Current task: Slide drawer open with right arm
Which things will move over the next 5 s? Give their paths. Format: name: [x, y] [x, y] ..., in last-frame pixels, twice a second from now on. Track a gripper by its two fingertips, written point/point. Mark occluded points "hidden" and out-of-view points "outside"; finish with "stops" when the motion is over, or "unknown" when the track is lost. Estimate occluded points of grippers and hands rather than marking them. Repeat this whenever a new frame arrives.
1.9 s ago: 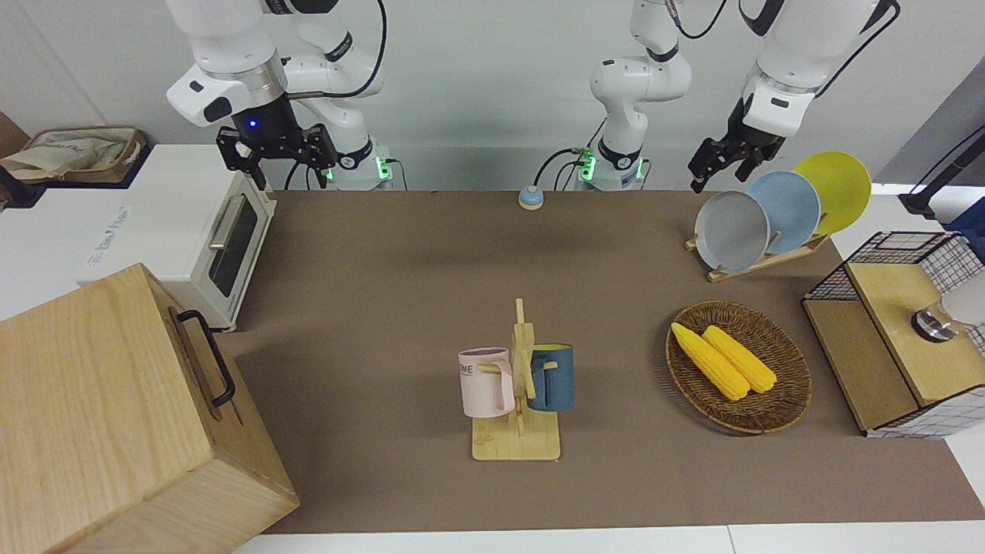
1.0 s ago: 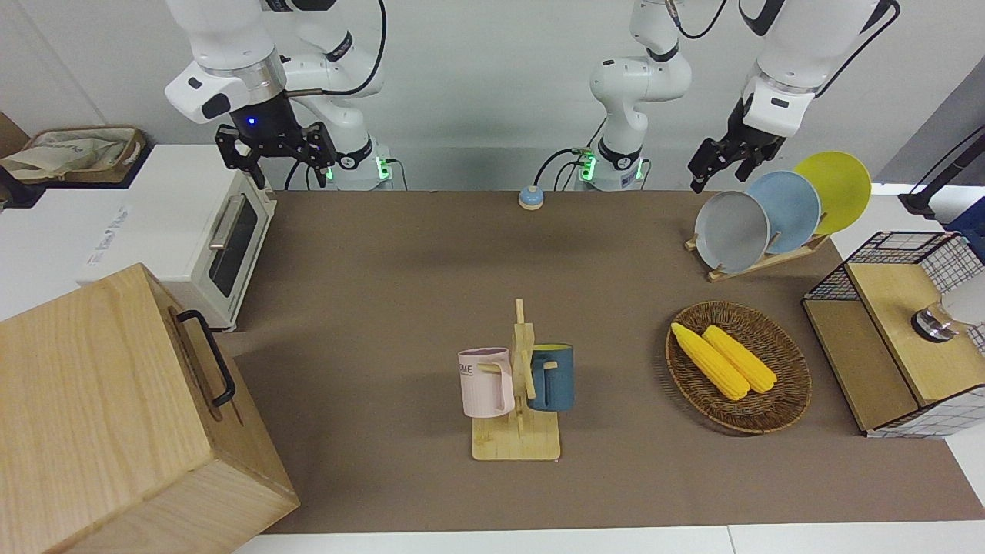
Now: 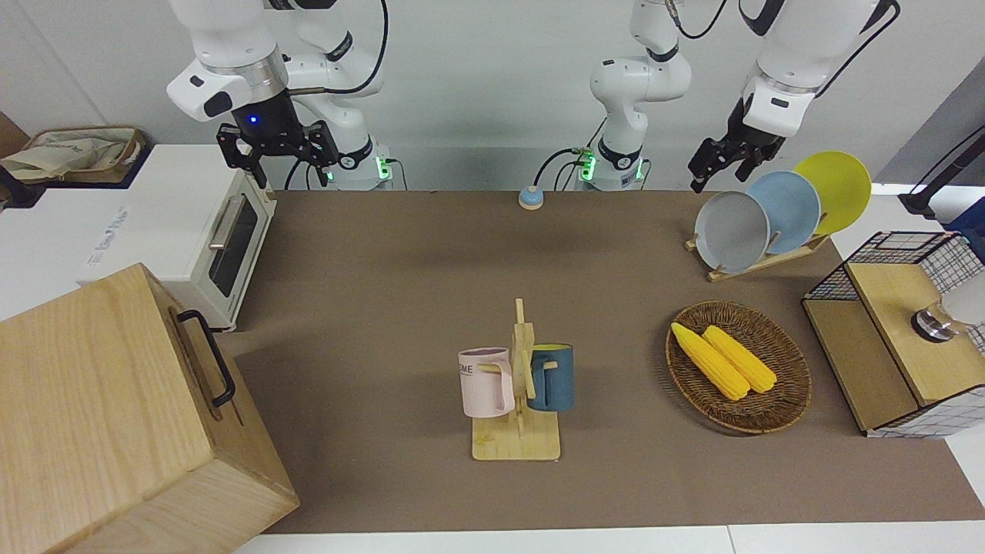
robot's right gripper: [268, 185]/[325, 183] [269, 185]/[325, 183] [271, 185]/[327, 183] [270, 185]/[327, 183] [261, 184]/[320, 185] [265, 192]/[324, 205] [254, 224]/[310, 240] [261, 245]/[310, 264] [275, 258]/[318, 280] [282, 268]/[319, 290] [278, 282]/[311, 304]

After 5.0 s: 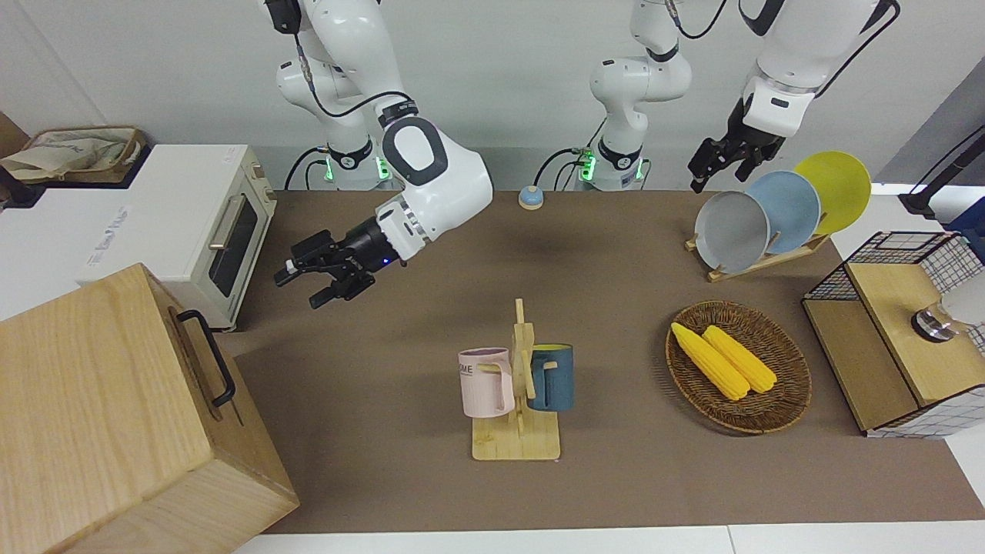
wooden drawer with black handle: [111, 422] [111, 422] [111, 422] [111, 422] [111, 422] [111, 422] [111, 422] [136, 408] [166, 392] [196, 377] [225, 362]
small green packet: hidden hidden hidden hidden hidden hidden hidden hidden [200, 357] [231, 342] [261, 327]
robot's right gripper: [278, 282]/[311, 304] [258, 297]/[290, 318] [238, 313]/[270, 333] [215, 330]/[247, 348] [195, 345]/[221, 359] [202, 358]/[210, 362] [204, 358]/[211, 362] [230, 345]/[236, 349] [262, 328]/[268, 333] [293, 312]/[298, 317] [323, 298]/[328, 302]

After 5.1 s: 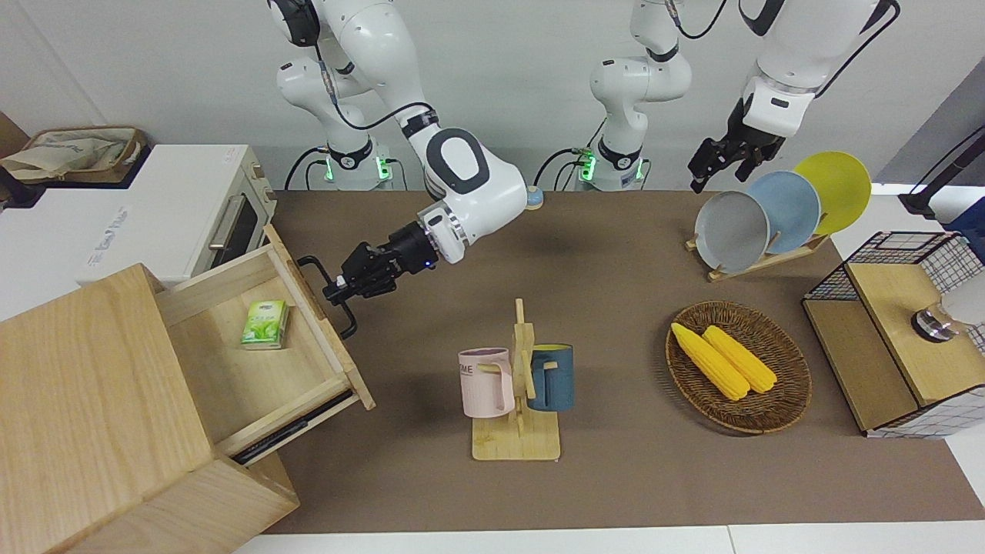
wooden drawer with black handle: [229, 360] [258, 344] [280, 331] stops
small green packet: [265, 325] [294, 307] [315, 294] stops
robot's right gripper: [327, 296]/[331, 300] [355, 279]/[359, 284] [376, 265]/[379, 269] [382, 253]/[390, 263] [383, 235]/[400, 258] [406, 228]/[421, 251] [407, 213]/[434, 231] [386, 193]/[429, 206] [347, 182]/[401, 185] [312, 185]/[368, 185] [265, 195]/[321, 197]

